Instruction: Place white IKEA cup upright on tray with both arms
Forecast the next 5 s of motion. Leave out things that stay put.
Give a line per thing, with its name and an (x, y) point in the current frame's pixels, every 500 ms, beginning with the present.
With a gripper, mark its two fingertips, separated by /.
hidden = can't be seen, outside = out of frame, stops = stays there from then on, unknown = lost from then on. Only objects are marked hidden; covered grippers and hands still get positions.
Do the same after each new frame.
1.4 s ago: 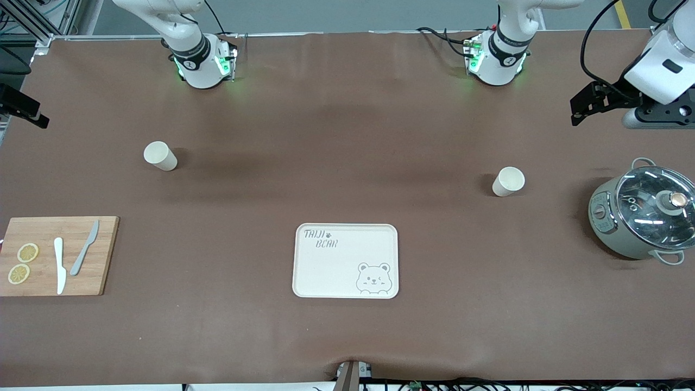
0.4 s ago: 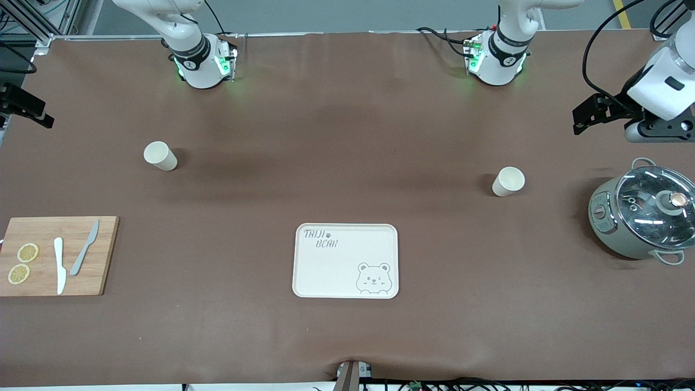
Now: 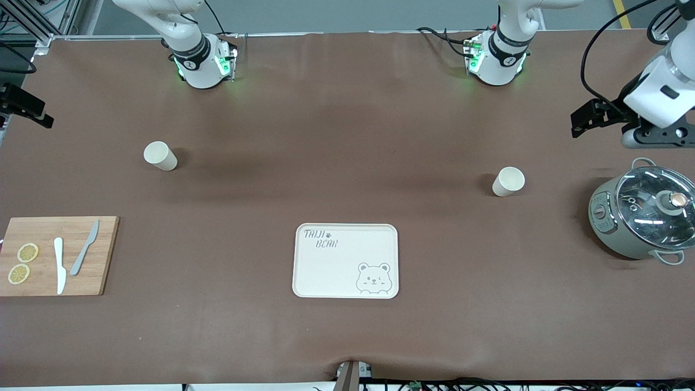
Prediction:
white cup: (508, 181) (508, 181) (508, 181) (508, 181) (508, 181) (507, 181) (503, 182) (499, 182) (489, 181) (469, 183) (430, 198)
robot's left gripper: (575, 135)/(621, 134) (555, 165)/(594, 164) (537, 172)/(572, 170) (529, 174)/(560, 171) (522, 175)/(548, 173) (514, 179)/(535, 177) (511, 180)/(516, 179) (509, 182)/(511, 182) (500, 184)/(502, 184) (477, 184)/(479, 184) (440, 197)/(442, 196)
robot's right gripper: (6, 124)/(52, 125) (4, 123)/(50, 124) (4, 123)/(49, 124) outside/(44, 128) (1, 137)/(45, 139) (1, 140)/(45, 143) (8, 150)/(50, 155) (34, 142)/(71, 149) (49, 142)/(84, 149) (76, 142)/(108, 147) (100, 137)/(129, 142)

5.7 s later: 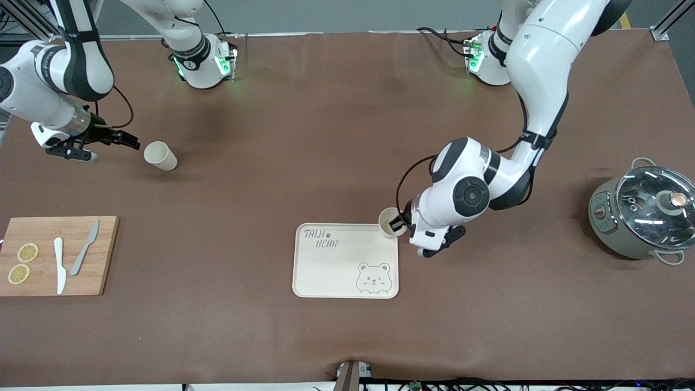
white cup: (392, 223) (381, 237) stops
white cup: (161, 156) (161, 156) (160, 155) (152, 152) (135, 148) (166, 168) (210, 195) (254, 222) (293, 227) (314, 231) (313, 233)
robot's left gripper: (398, 220)/(399, 219) (386, 235)/(387, 234) (383, 236)/(384, 235) (383, 237)/(385, 235) (379, 248)/(396, 234) (404, 248)/(428, 228) (488, 237)/(516, 219) (575, 213)/(608, 199) (614, 193)/(652, 182) (629, 179)/(672, 169) (627, 163)/(672, 153)
robot's right gripper: (110, 142)/(137, 146) (124, 146)/(146, 150) (145, 150)/(150, 151) (148, 145)/(149, 145) (127, 142)/(128, 142) (128, 155)/(130, 155) (169, 189)/(170, 189) (243, 215)/(244, 215) (292, 228)/(293, 228) (306, 226)/(307, 227) (305, 228)/(306, 228)

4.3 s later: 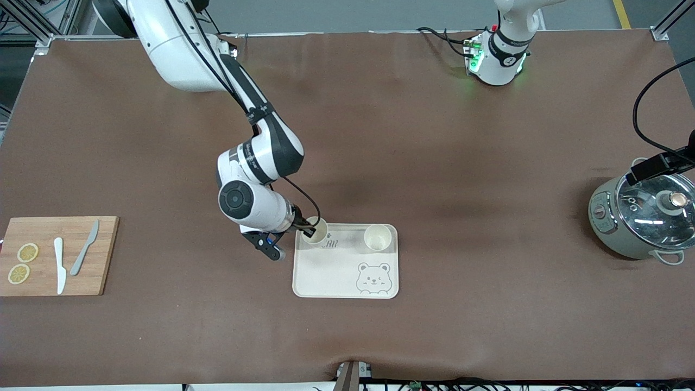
robot's left gripper: (630, 181)/(672, 170) (631, 171)/(674, 161) (621, 154)/(667, 145) (599, 122)/(645, 115) (586, 124)/(631, 120) (584, 126)/(628, 124) (584, 129)/(628, 126) (583, 133)/(627, 131) stops
robot's right gripper: (306, 224)/(307, 225) (305, 228)/(306, 228) (303, 227)/(308, 230) (295, 220)/(317, 236) (250, 211)/(276, 232) (189, 188)/(219, 205) (123, 168)/(159, 173) (38, 145)/(78, 146) (23, 124)/(67, 124) (24, 123)/(71, 122) (13, 122)/(60, 123)

